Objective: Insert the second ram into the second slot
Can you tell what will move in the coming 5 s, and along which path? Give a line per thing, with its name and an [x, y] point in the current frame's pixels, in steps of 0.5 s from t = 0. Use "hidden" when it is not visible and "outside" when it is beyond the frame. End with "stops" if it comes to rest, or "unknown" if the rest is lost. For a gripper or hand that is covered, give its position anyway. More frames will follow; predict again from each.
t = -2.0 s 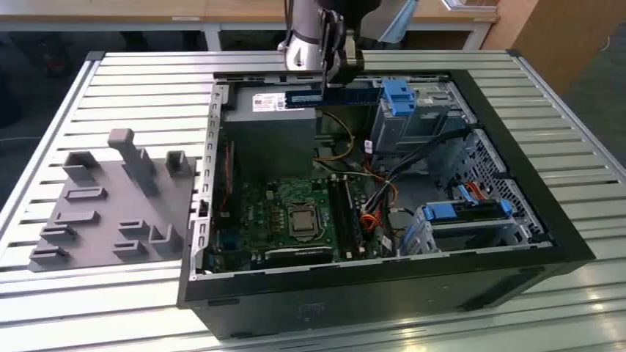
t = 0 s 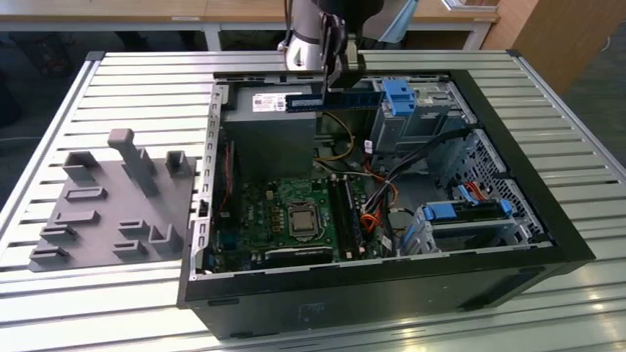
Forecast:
blue RAM stick: [334, 101] [335, 102] [335, 103] [335, 104] [335, 106] [336, 107] [336, 108] [336, 109] stops

